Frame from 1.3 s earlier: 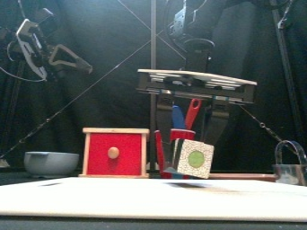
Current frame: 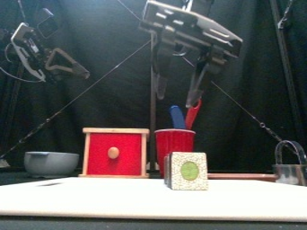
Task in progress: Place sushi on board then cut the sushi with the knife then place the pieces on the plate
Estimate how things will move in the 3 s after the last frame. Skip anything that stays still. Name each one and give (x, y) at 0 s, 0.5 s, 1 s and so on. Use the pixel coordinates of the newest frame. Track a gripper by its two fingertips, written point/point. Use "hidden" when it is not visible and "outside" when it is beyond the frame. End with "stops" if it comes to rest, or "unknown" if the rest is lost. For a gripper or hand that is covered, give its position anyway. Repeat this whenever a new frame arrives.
robot's left gripper: (88, 72)/(88, 72) (88, 70)/(88, 70) (89, 76)/(89, 75) (89, 77)/(89, 77) (88, 81)/(88, 81) (86, 84)/(86, 84) (86, 84)/(86, 84)
robot's right gripper: (160, 92)/(194, 102) (167, 42)/(185, 58) (187, 65)/(192, 74) (191, 89)/(189, 94) (188, 107)/(185, 109) (187, 114)/(183, 114) (189, 117)/(186, 116)

